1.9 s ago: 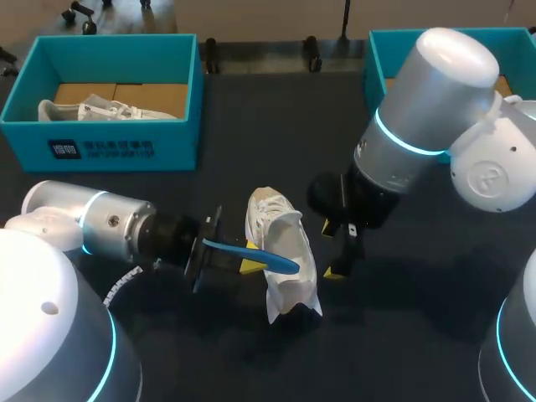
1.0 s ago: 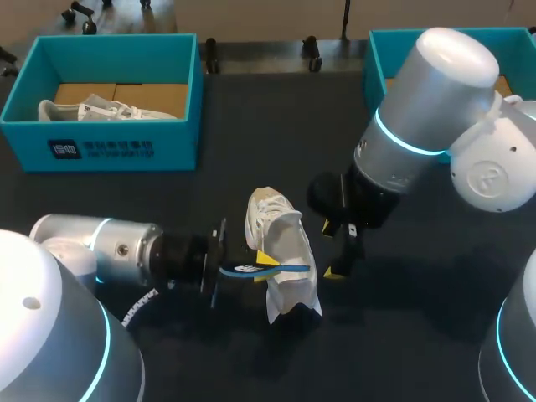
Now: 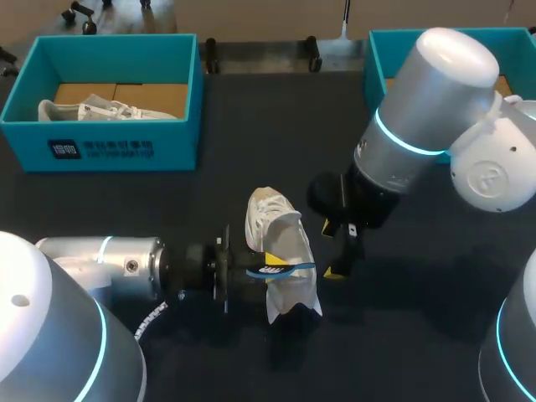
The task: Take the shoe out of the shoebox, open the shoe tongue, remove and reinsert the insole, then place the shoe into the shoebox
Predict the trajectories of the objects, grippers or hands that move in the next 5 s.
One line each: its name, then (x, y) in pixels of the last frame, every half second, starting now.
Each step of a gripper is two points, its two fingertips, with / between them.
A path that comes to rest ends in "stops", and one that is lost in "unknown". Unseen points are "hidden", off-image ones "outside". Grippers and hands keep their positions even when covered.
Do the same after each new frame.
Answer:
black and blue insole: (281, 271) (287, 268) (291, 268) (292, 273) (293, 277) (292, 269) (291, 260) (291, 255) stops
robot's left gripper: (287, 266)/(287, 270) (290, 263)/(290, 266) (290, 258)/(291, 261) (294, 257)/(295, 261) (294, 251)/(296, 271) (303, 264)/(304, 269) (298, 261)/(298, 264) (299, 254)/(299, 258) (302, 248)/(303, 266) (300, 265)/(300, 268) (295, 253)/(295, 256)

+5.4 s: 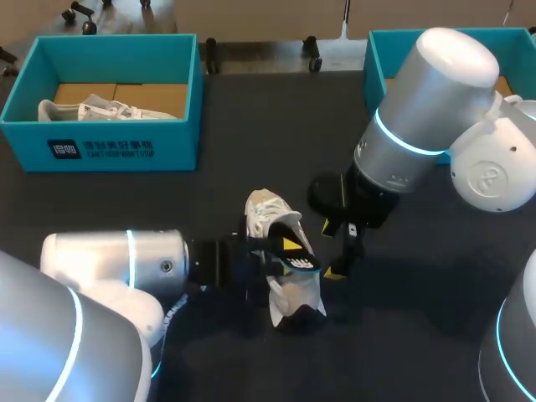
robot's left gripper: (299, 249)/(299, 259) (299, 255)/(299, 268) (298, 263)/(297, 266) (296, 259)/(296, 262) (305, 256)/(302, 275) (299, 264)/(298, 267) (302, 253)/(297, 274) (291, 252)/(284, 273) (284, 255)/(275, 272) (270, 254)/(259, 268) (255, 254)/(254, 255)
robot's right gripper: (330, 276)/(328, 238) (330, 276)/(328, 238) (330, 276)/(328, 238) (330, 276)/(328, 238) (330, 276)/(328, 238) (330, 276)/(328, 238) (330, 276)/(328, 238) (330, 276)/(328, 238) (339, 273)/(335, 235) (388, 251)/(381, 215) (397, 253)/(389, 216)

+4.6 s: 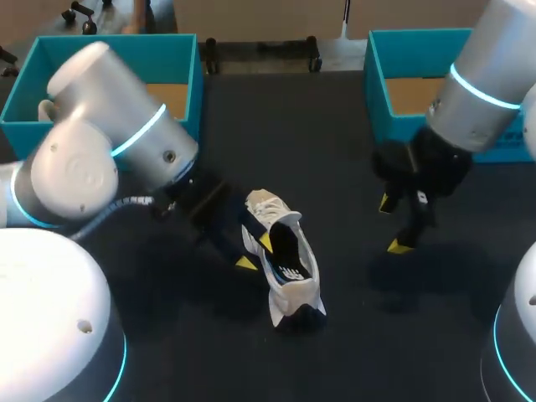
robot's left gripper: (268, 252)/(255, 266) (255, 254)/(254, 255) (255, 250)/(254, 251) (254, 246)/(253, 247) (245, 240)/(244, 240) (250, 243)/(249, 243) (265, 246)/(264, 246) (269, 259)/(268, 259) (280, 270)/(279, 270) (281, 285)/(281, 285) (282, 289)/(281, 289)
robot's right gripper: (393, 251)/(385, 215) (403, 251)/(397, 215) (461, 233)/(454, 195) (466, 237)/(459, 199) stops

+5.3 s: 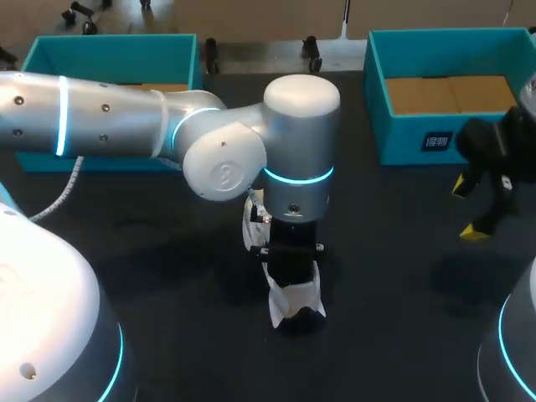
robot's left gripper: (289, 295)/(288, 295) (296, 284)/(295, 284) (290, 295)/(289, 295) (296, 284)/(295, 284) (293, 293)/(292, 293) (296, 278)/(295, 278) (290, 263)/(290, 263) (293, 263)/(282, 266) (303, 258)/(261, 269) (304, 252)/(260, 263) (303, 248)/(258, 260)

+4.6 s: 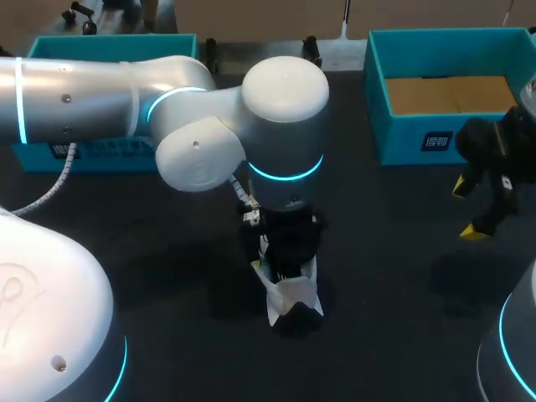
robot's left gripper: (304, 250)/(260, 263) (303, 247)/(259, 259) (303, 233)/(260, 246) (298, 203)/(256, 220) (280, 191)/(256, 200) (277, 228)/(270, 230) (287, 232)/(273, 236) (295, 235)/(277, 241) (293, 214)/(255, 240) (295, 212)/(257, 241) (289, 221)/(267, 257)

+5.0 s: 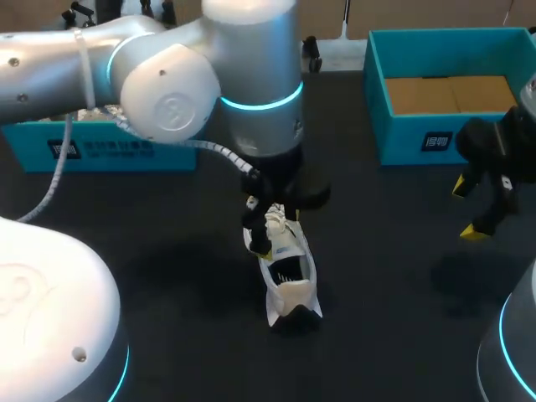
white sneaker: (283, 260) (283, 260) (283, 260) (283, 260) (283, 260) (284, 259) (292, 246) (286, 219) (277, 182) (269, 142) (265, 119)
robot's left gripper: (289, 221)/(267, 257) (297, 247)/(292, 287) (292, 267)/(296, 310) (295, 279)/(304, 319) (297, 290)/(308, 330) (299, 301)/(307, 325) (300, 305)/(303, 313) (291, 278)/(294, 286) (272, 238)/(274, 246) (261, 193)/(262, 200) (249, 149)/(249, 156)

